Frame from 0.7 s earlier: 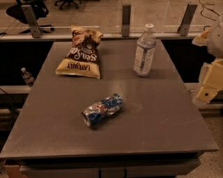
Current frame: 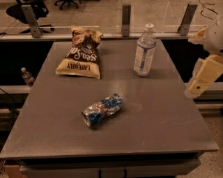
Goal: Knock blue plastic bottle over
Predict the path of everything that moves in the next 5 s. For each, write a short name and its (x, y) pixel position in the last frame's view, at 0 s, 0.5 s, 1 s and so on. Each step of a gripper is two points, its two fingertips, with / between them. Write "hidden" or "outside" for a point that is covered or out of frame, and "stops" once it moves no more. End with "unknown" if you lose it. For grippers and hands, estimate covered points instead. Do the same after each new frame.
clear plastic bottle with blue and white label: (145, 52) (145, 52) (145, 52) (145, 52) (145, 52) (145, 52) (144, 52) (144, 51) (148, 46) (150, 44) (145, 51)
robot gripper with yellow fingers: (187, 95)/(189, 40) (177, 84)/(184, 36) (167, 73)/(179, 32) (153, 70)/(171, 36) (141, 66)/(161, 39) (134, 63)/(154, 42) (133, 60)/(147, 46) (135, 57)/(143, 47) (139, 52)/(146, 43) (143, 52)/(148, 42) (142, 60)/(145, 49)

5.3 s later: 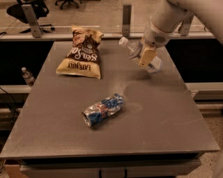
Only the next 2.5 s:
clear plastic bottle with blue and white label: (142, 56) (140, 60) (138, 63) (136, 66) stops
robot gripper with yellow fingers: (141, 66)/(143, 54) (140, 69)/(141, 57) (139, 73)/(139, 60) (138, 76)/(137, 62) (138, 78)/(137, 63) (141, 82)/(136, 57)

